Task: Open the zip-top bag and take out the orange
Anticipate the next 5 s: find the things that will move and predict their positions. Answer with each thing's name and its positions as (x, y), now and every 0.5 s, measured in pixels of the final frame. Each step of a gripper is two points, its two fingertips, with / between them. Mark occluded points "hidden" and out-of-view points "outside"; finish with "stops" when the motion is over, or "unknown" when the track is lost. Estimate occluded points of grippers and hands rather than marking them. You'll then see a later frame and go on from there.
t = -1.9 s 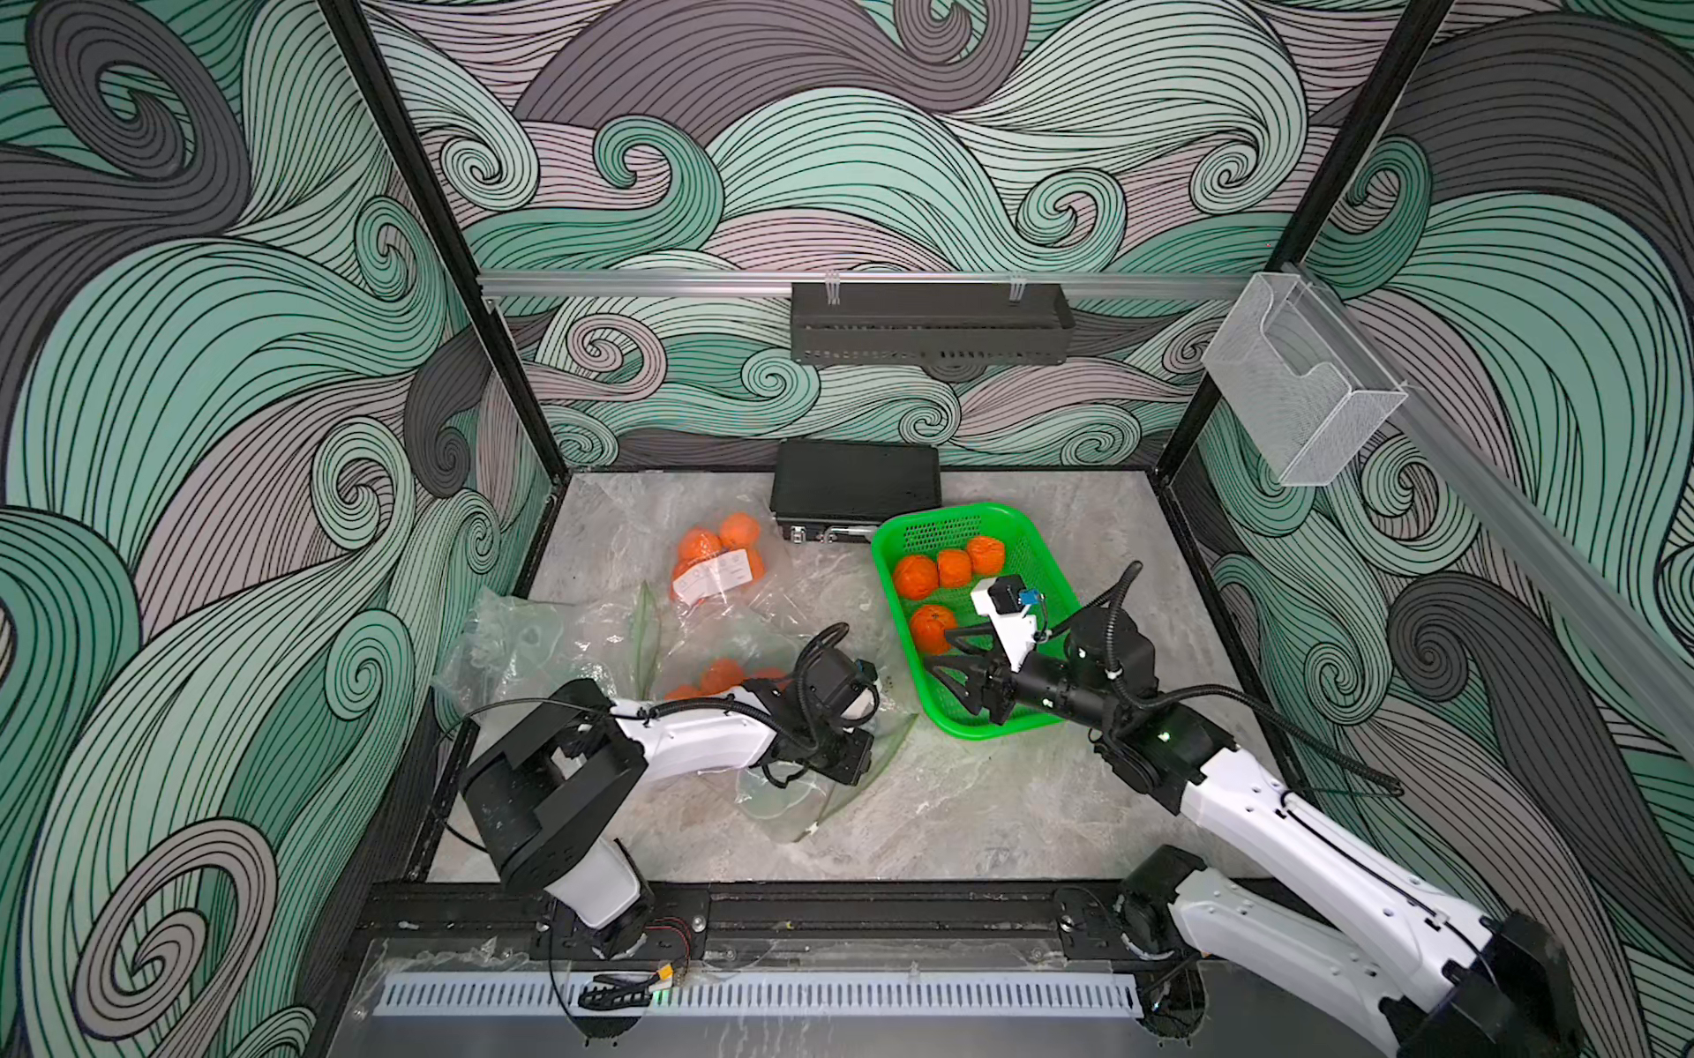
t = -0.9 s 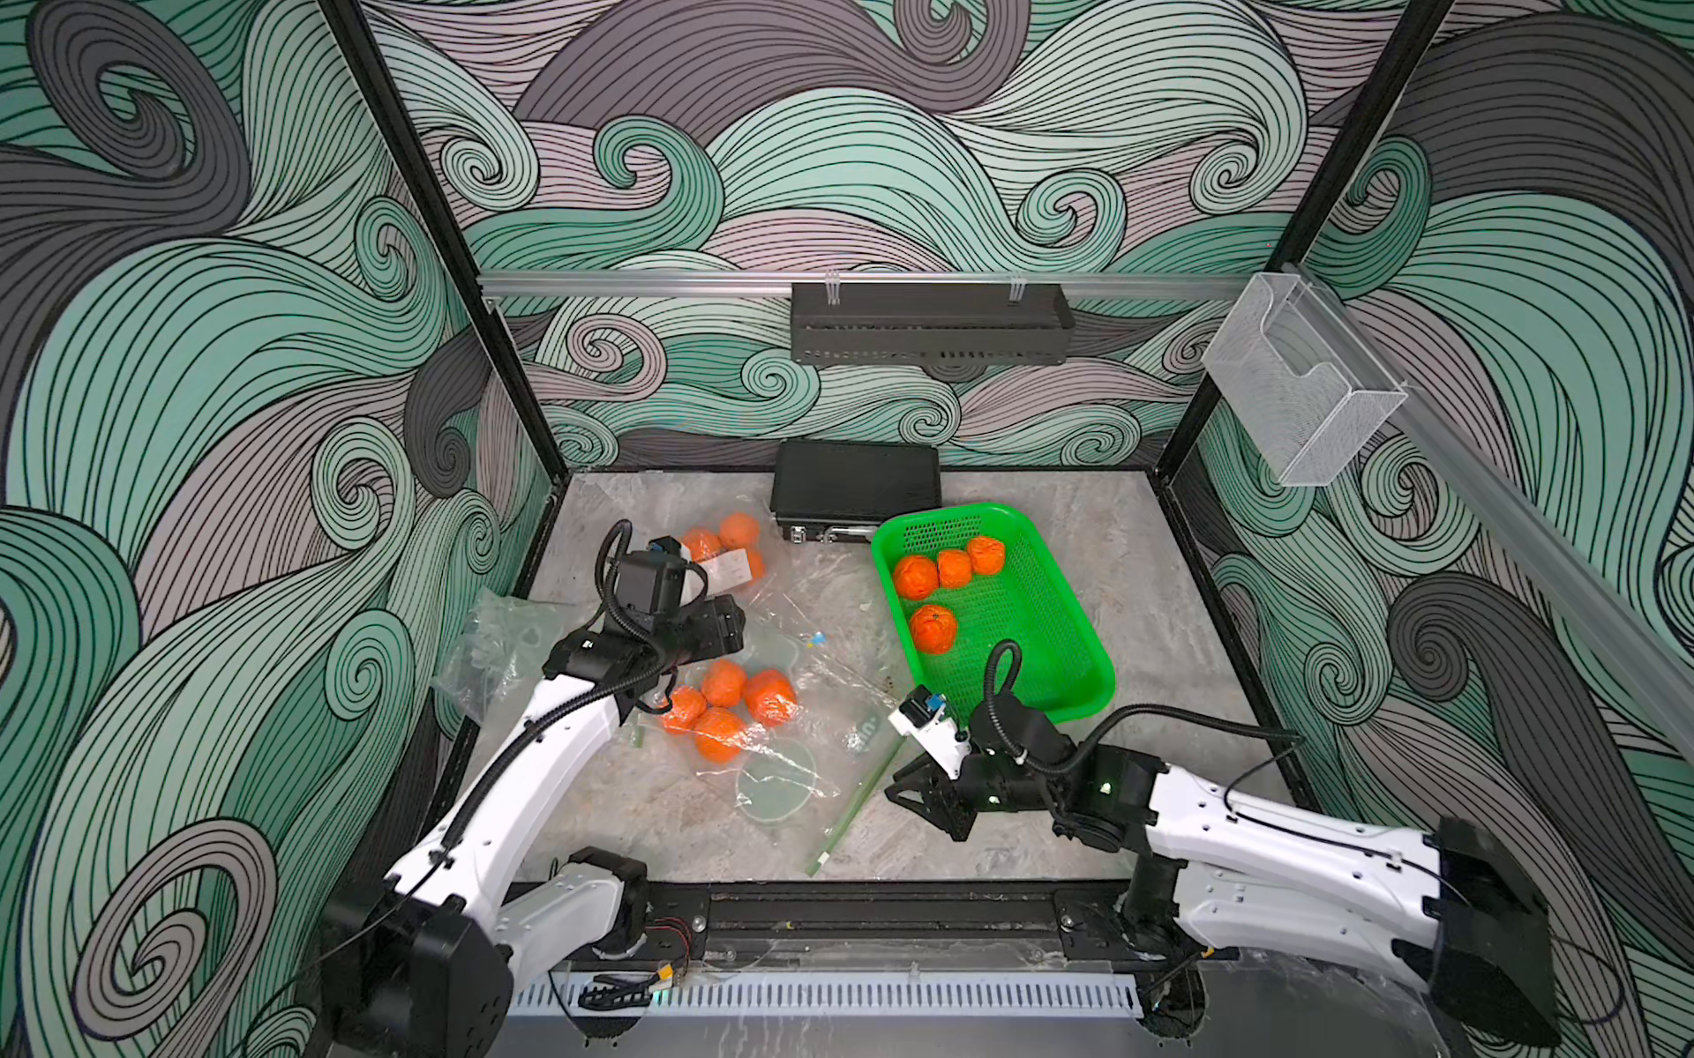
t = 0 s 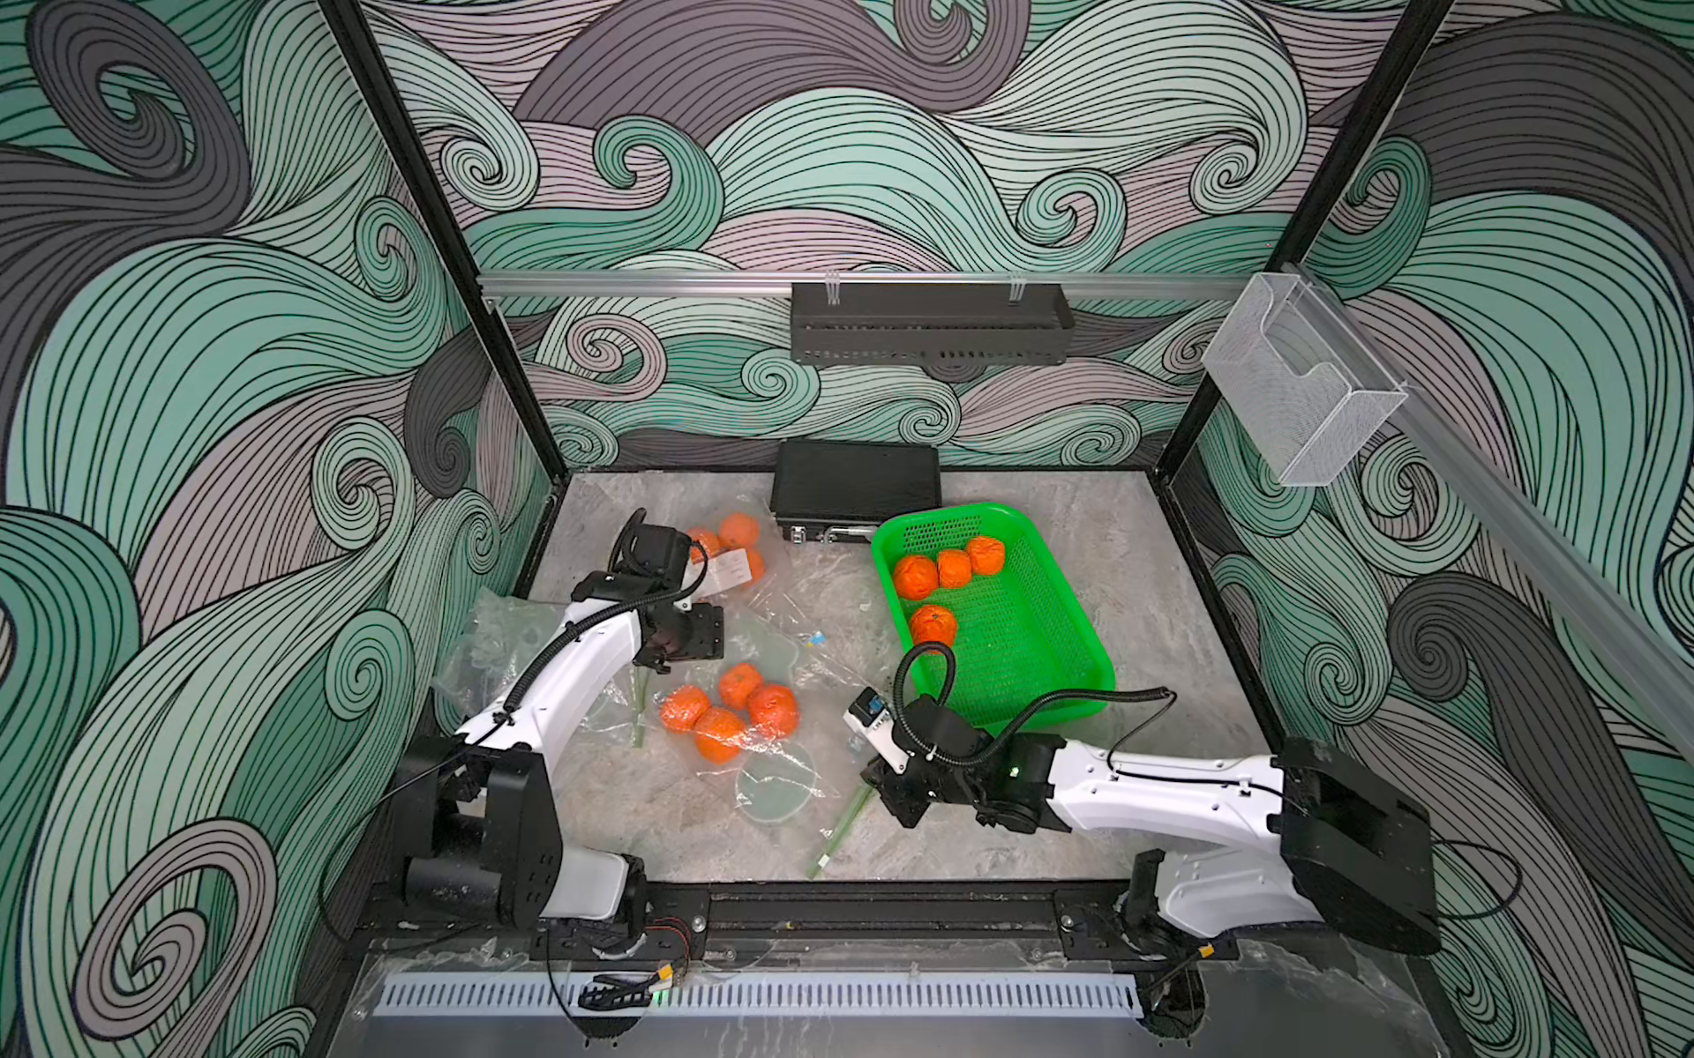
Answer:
orange: (773, 709) (773, 709) (773, 709) (777, 711) (798, 723) (814, 730) (818, 725) stops
orange: (717, 733) (717, 733) (717, 733) (722, 737) (747, 744) (770, 751) stops
orange: (683, 709) (683, 709) (682, 708) (687, 707) (721, 713) (749, 722) (749, 720) (733, 706) stops
orange: (738, 682) (738, 682) (738, 682) (743, 683) (765, 688) stops
robot's left gripper: (669, 647)/(718, 642) (678, 654)/(719, 649) (681, 654)/(717, 650) (704, 659)/(705, 659) (733, 638)/(735, 637) (787, 660)/(788, 660) (763, 659)/(765, 659) (694, 665)/(729, 658) (720, 653)/(725, 651) (716, 668)/(717, 667) (716, 692)/(718, 691)

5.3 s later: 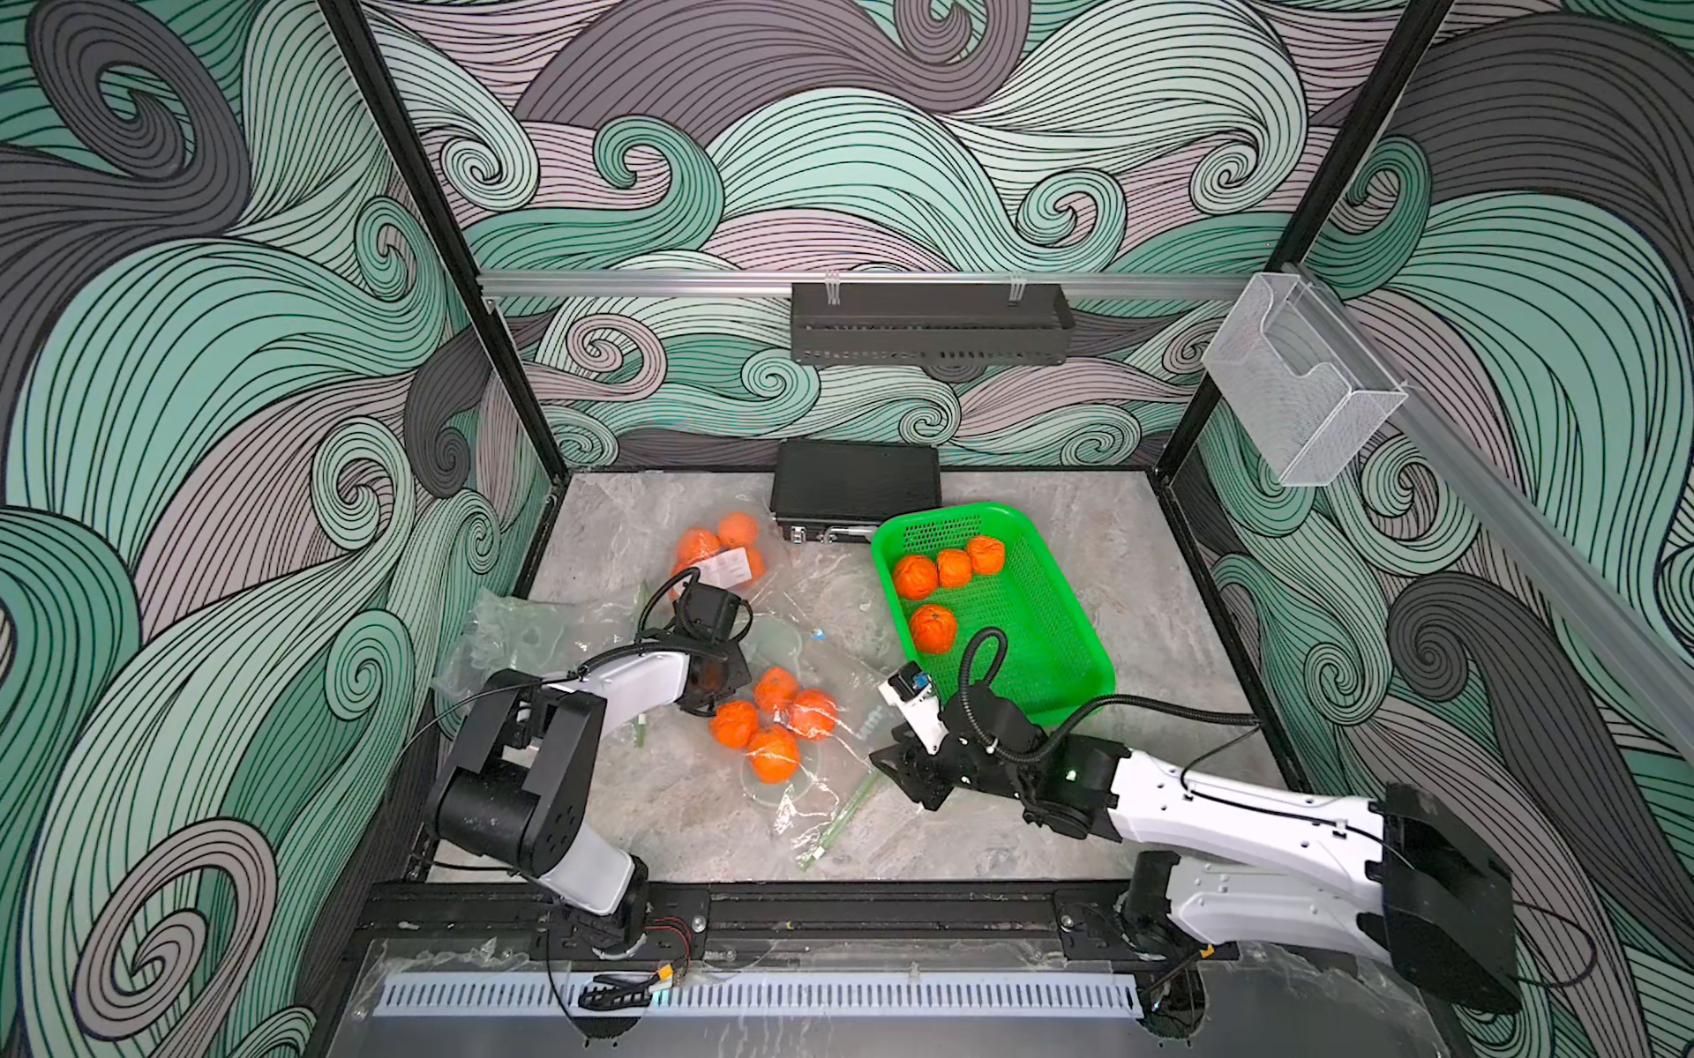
robot's left gripper: (723, 682)/(724, 681) (724, 681)/(725, 680) (724, 681)/(726, 680) (725, 681)/(727, 680) (726, 681)/(727, 680) (727, 680)/(728, 679) (727, 680)/(728, 679) (716, 699)/(738, 689) (727, 726)/(729, 725) (745, 712)/(746, 711) (745, 705)/(746, 704)
robot's right gripper: (874, 758)/(893, 737) (898, 781)/(903, 777) (853, 762)/(859, 757) (832, 756)/(843, 746) (829, 770)/(844, 754) (816, 773)/(826, 756) (820, 780)/(831, 762) (849, 773)/(863, 751) (853, 773)/(867, 751) (870, 748)/(888, 729) (914, 774)/(916, 773)

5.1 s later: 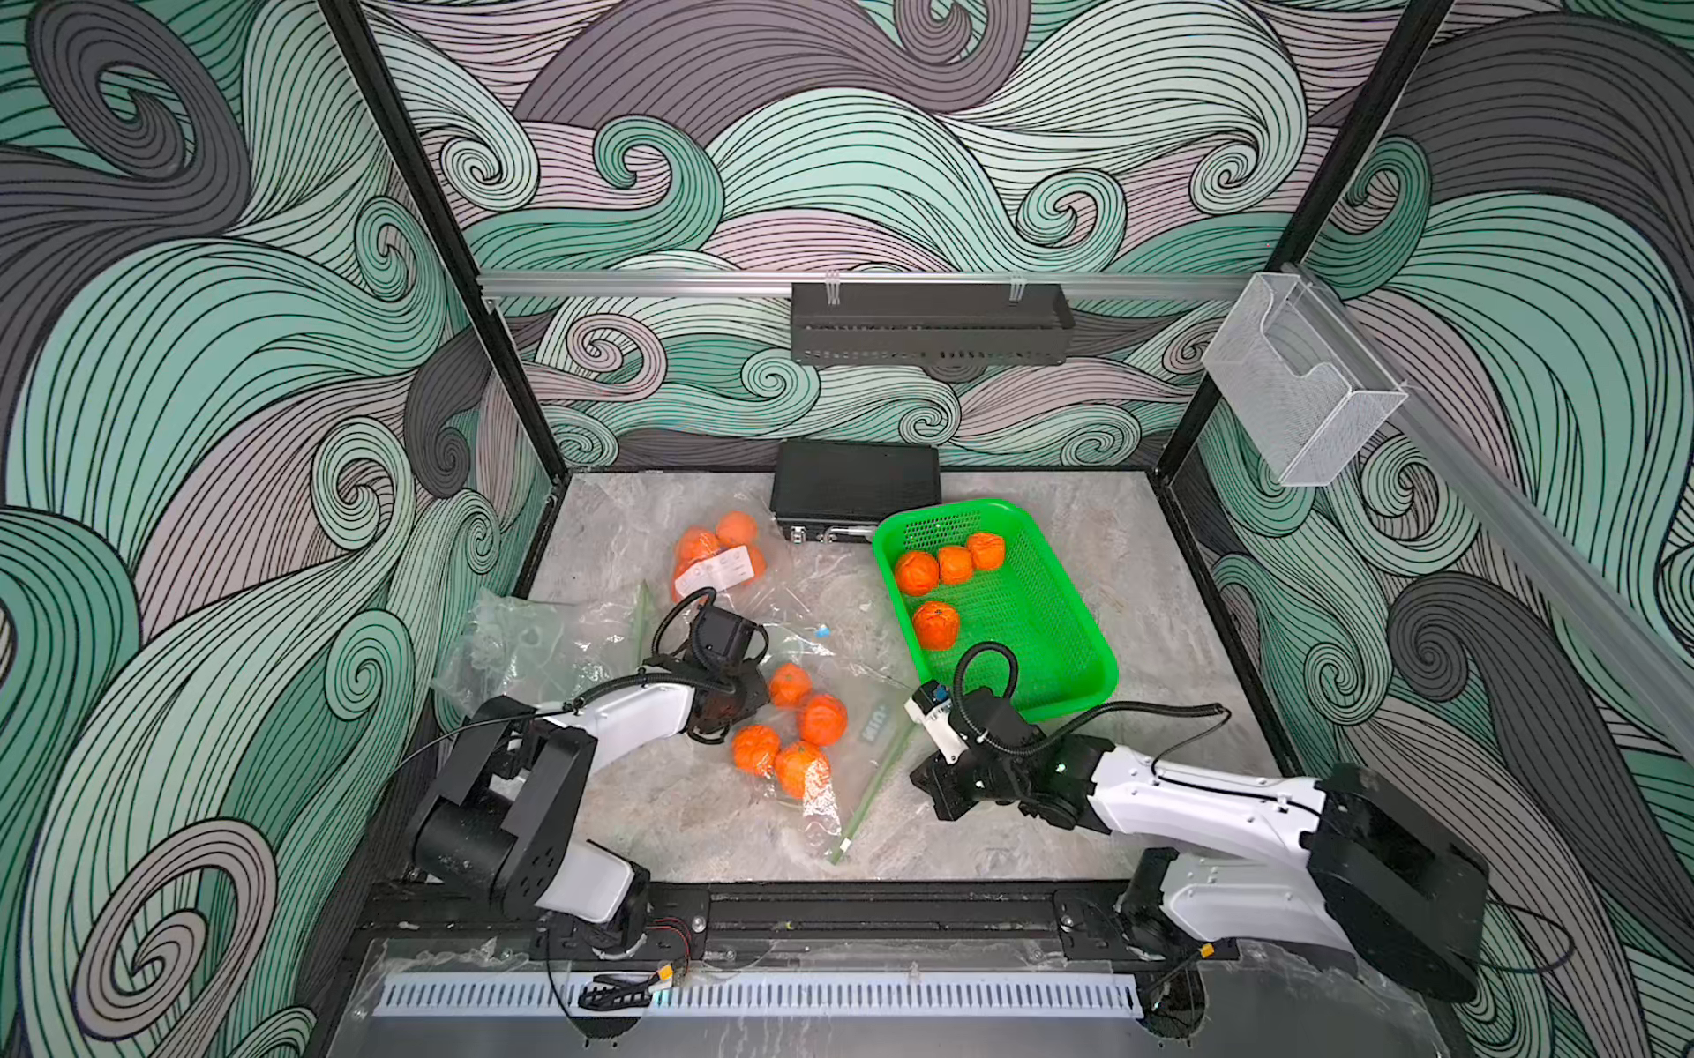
clear zip-top bag: (807, 733) (803, 733) (799, 733) (792, 731) (787, 728) (782, 723) (777, 718) (786, 723) (793, 726) stops
orange: (821, 719) (821, 719) (821, 719) (818, 721) (812, 721) (804, 719) (796, 717) (830, 738) (865, 732) (909, 692) (968, 607)
robot's right gripper: (912, 780)/(914, 779) (883, 765)/(886, 764) (861, 753)/(866, 750) (835, 772)/(854, 757) (815, 769)/(841, 730) (791, 734)/(822, 694) (776, 722)/(797, 696) (826, 745)/(845, 718) (853, 756)/(870, 727) (898, 702)/(919, 676) (970, 603)/(999, 600)

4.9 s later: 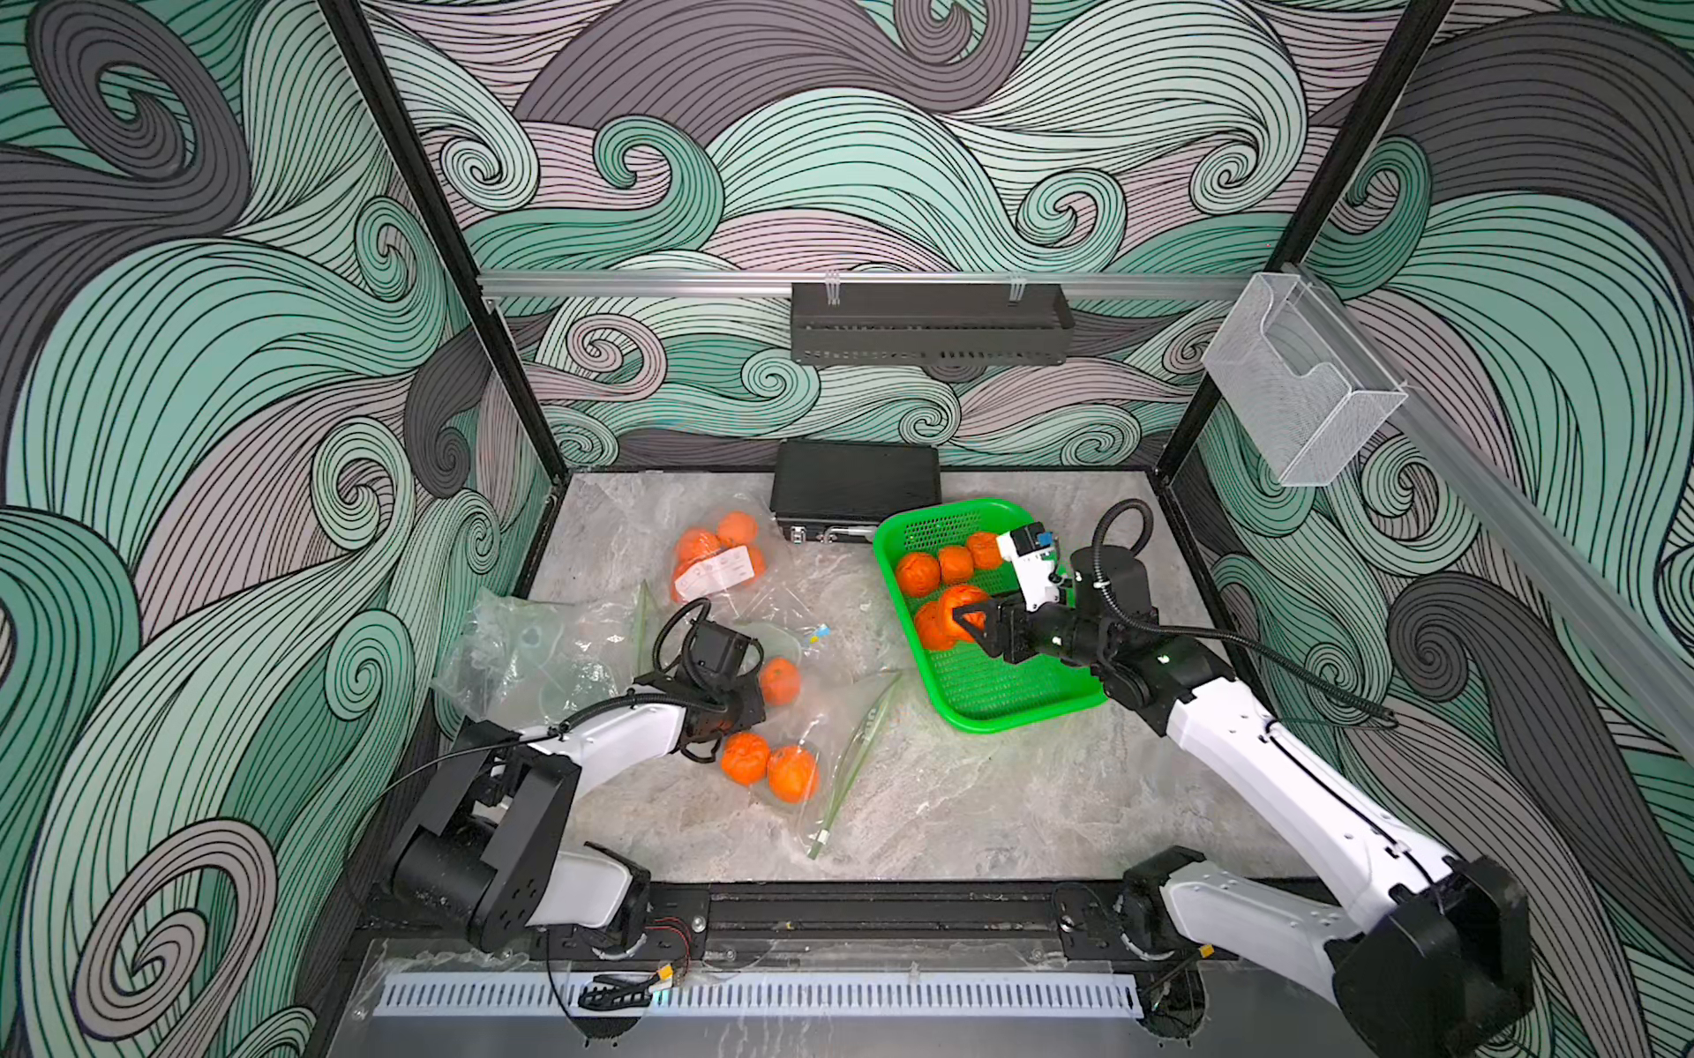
robot's right gripper: (956, 612)/(984, 603) (984, 592)/(1013, 598) (964, 587)/(991, 596) (956, 582)/(991, 596) (977, 564)/(1008, 566) (889, 726)/(896, 716) (869, 753)/(873, 747) (841, 743)/(848, 732) (821, 790)/(830, 754) (799, 825)/(805, 766) (775, 810)/(781, 766)

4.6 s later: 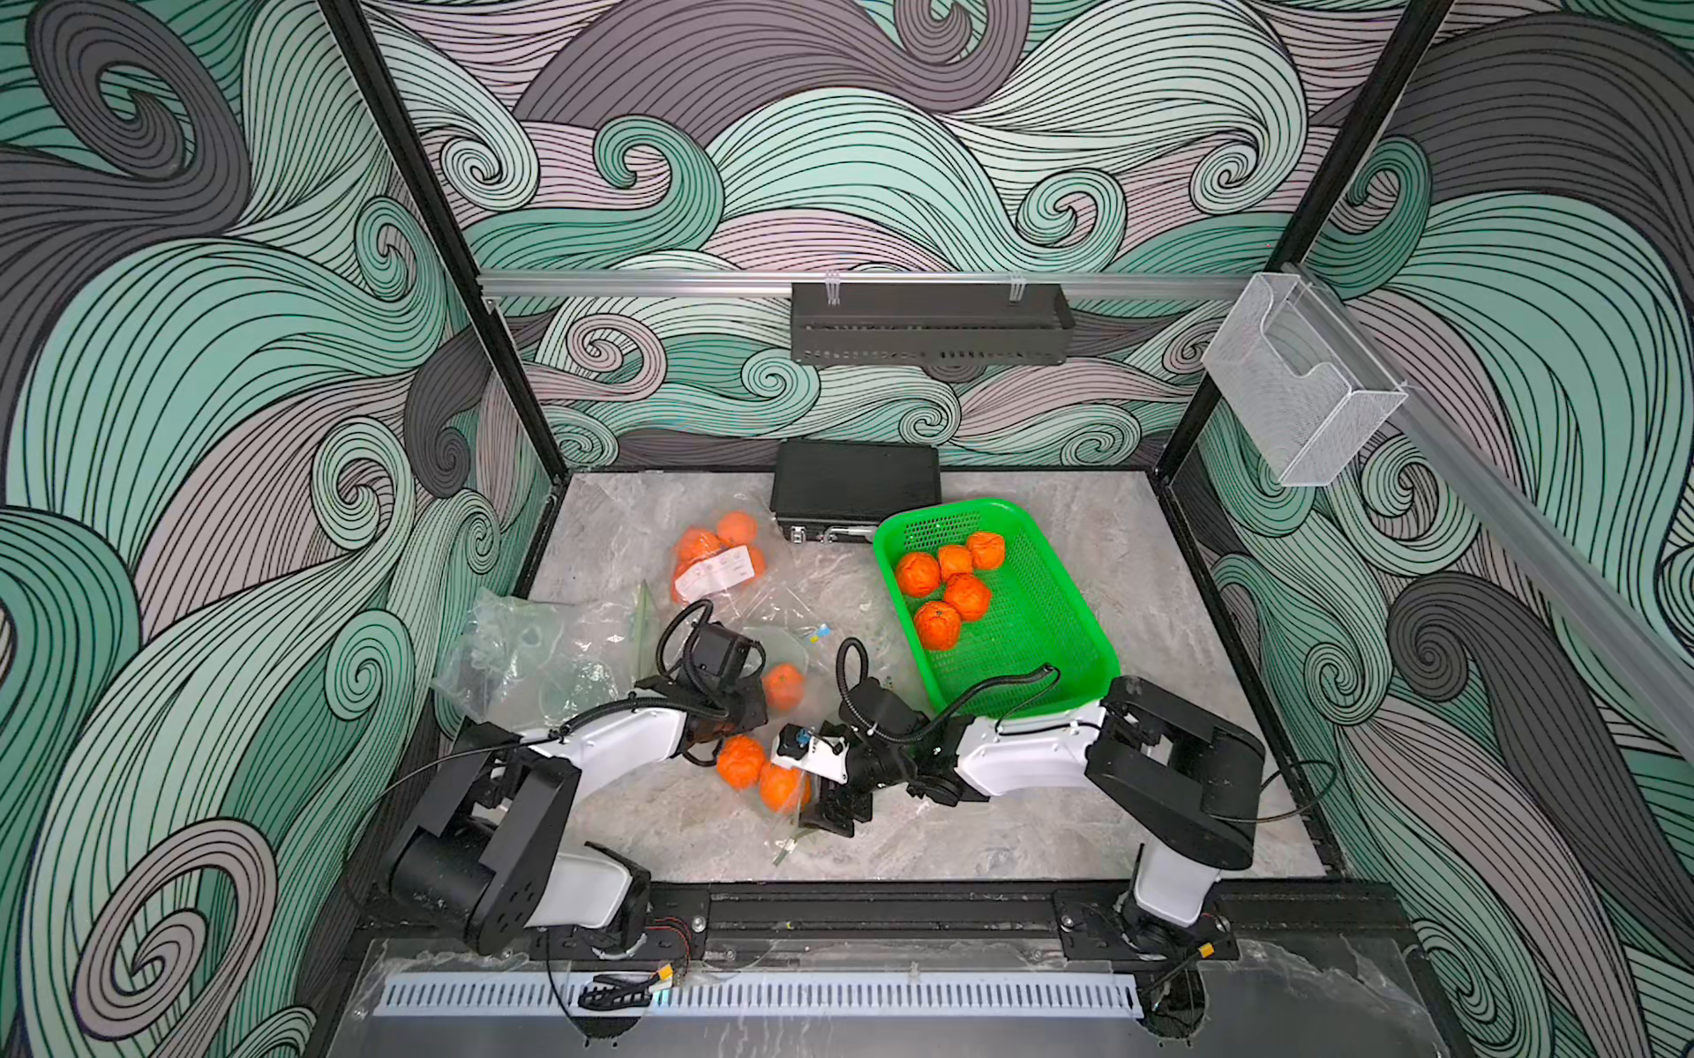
orange: (783, 783) (806, 764) (829, 746) (869, 739) (883, 736) (936, 651) (997, 584) (1019, 578) stops
orange: (738, 762) (753, 756) (768, 751) stops
robot's right gripper: (793, 823)/(799, 762) (776, 810)/(782, 765) (820, 773)/(833, 733) (851, 756)/(871, 722) (871, 754)/(894, 723) (889, 693)/(916, 662) (995, 576)/(1033, 577) (1008, 567)/(1044, 576) (999, 572)/(1035, 582) (987, 574)/(1029, 587) (1003, 554)/(1041, 563)

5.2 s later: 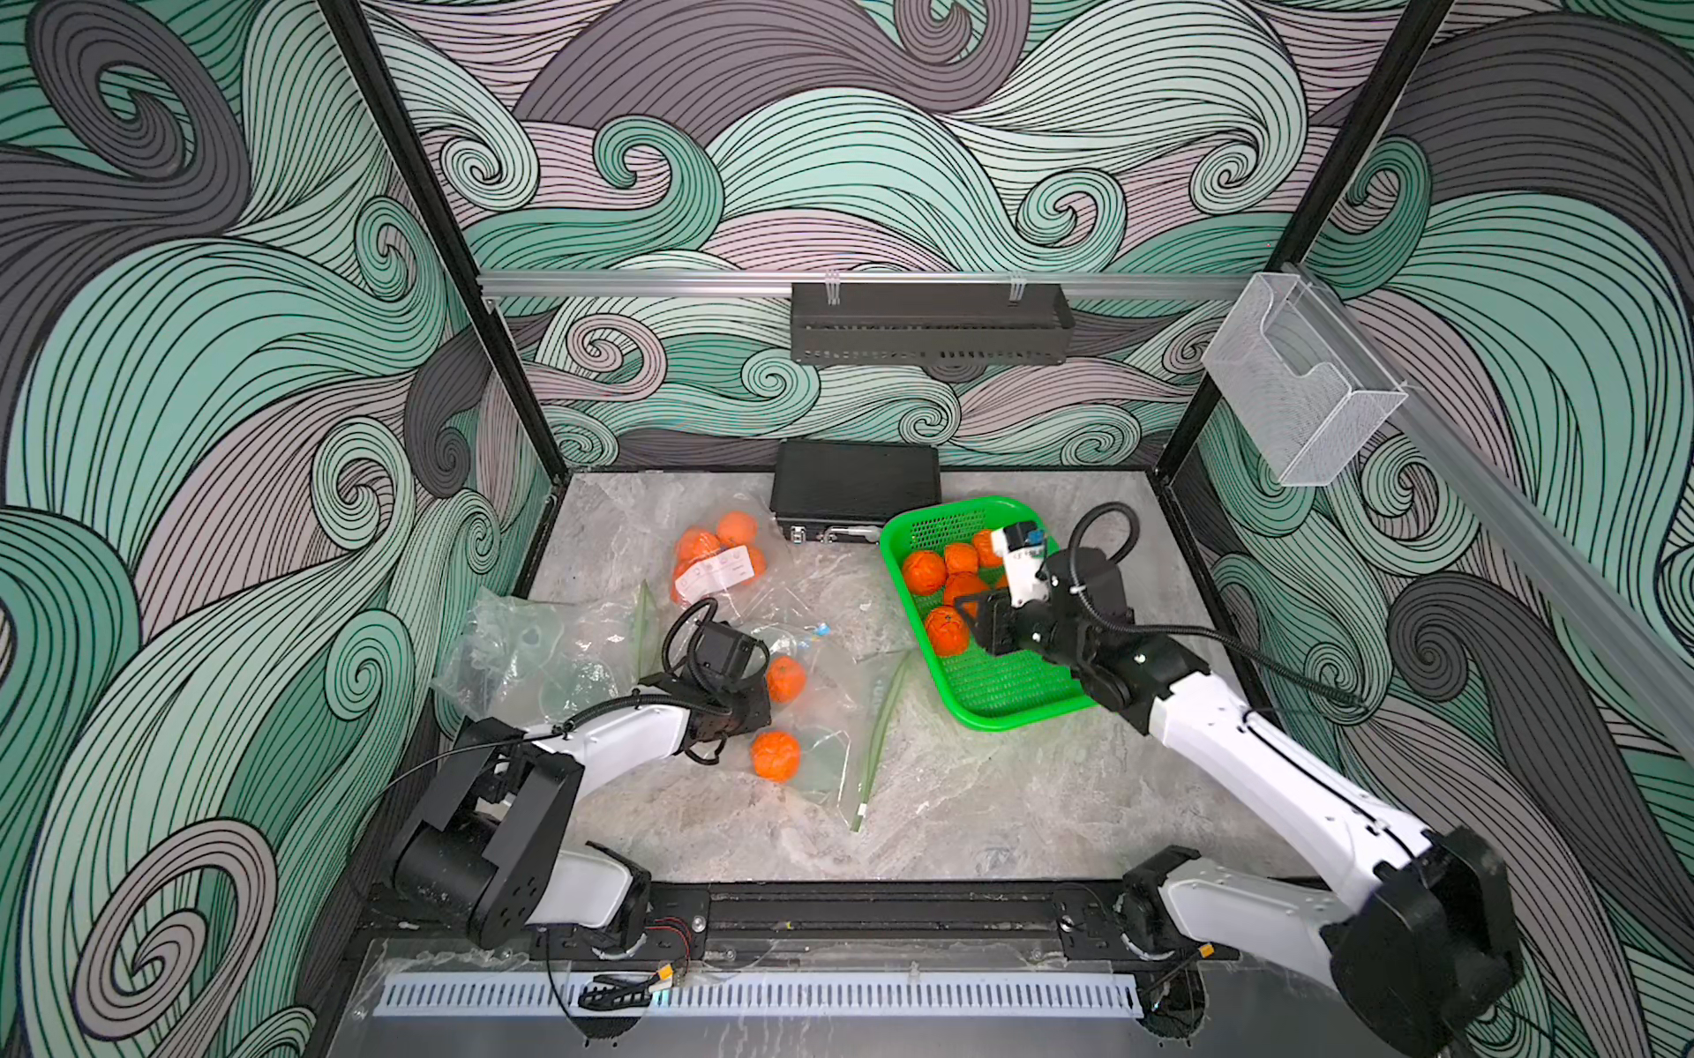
orange: (776, 756) (776, 756) (775, 756) (772, 757) (768, 759) (770, 758) (783, 753) (792, 758) (788, 768) (793, 764) (842, 725)
robot's left gripper: (754, 711)/(756, 710) (754, 711)/(756, 710) (754, 711)/(756, 710) (752, 711)/(758, 709) (729, 713)/(762, 701) (748, 761)/(751, 760) (756, 753)/(759, 751) (769, 734)/(771, 733) stops
robot's right gripper: (953, 608)/(974, 603) (894, 752)/(901, 744) (869, 742)/(874, 737) (841, 755)/(856, 733) (834, 760)/(850, 732) (834, 761)/(850, 732) (827, 766)/(843, 732) (821, 775)/(838, 734) (801, 795)/(815, 749) (784, 793)/(794, 756) (838, 747)/(856, 718)

